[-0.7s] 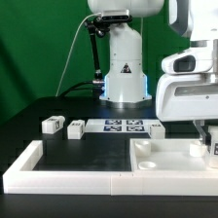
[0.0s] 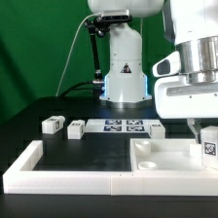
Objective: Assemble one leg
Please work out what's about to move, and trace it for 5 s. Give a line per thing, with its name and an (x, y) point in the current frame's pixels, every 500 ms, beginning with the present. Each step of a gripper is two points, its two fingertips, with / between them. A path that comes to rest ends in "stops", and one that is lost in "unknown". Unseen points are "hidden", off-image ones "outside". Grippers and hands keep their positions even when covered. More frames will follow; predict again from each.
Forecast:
gripper: (206, 144)/outside (211, 142)/outside (211, 142)/outside (202, 141)/outside (197, 143)/outside (197, 144)/outside (204, 144)/outside (206, 142)/outside (209, 140)/(213, 145) (211, 140)/(212, 145) (206, 138)/outside

